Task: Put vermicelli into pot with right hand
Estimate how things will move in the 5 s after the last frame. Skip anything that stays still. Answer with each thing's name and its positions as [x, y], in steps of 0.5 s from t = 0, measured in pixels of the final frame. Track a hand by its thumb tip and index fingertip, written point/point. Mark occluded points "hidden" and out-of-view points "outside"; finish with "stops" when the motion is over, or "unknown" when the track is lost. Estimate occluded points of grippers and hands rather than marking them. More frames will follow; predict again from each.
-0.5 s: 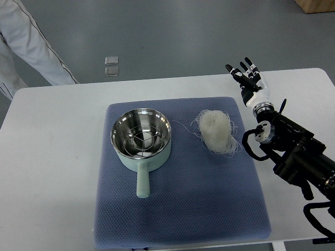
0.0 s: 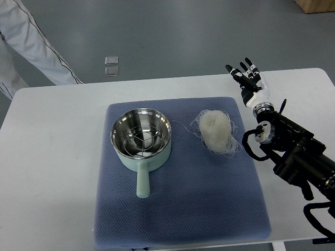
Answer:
white vermicelli bundle: [216, 131] [216, 131] [216, 131] [216, 131] [216, 131] [216, 131] [216, 131] [216, 132] [217, 134] [216, 131] [213, 112]
white and black robot hand: [227, 66]/[246, 59] [227, 64]/[247, 56] [227, 62]/[247, 54] [227, 64]/[242, 49] [224, 73]/[228, 40] [232, 98]/[211, 66] [232, 122]/[197, 100] [228, 131]/[194, 114] [227, 135]/[198, 123] [224, 133]/[201, 125] [216, 110]/[199, 100]

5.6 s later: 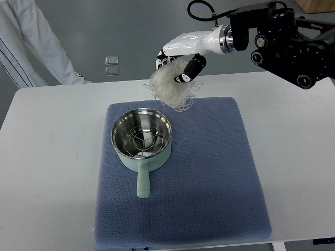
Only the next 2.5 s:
white vermicelli bundle: [172, 84] [135, 128] [141, 137] stops
white and black robot hand: [176, 80]/[158, 67] [139, 123]/[118, 112] [144, 130]/[108, 108] [144, 102]/[109, 68] [175, 30]/[185, 0] [230, 43]/[249, 32]

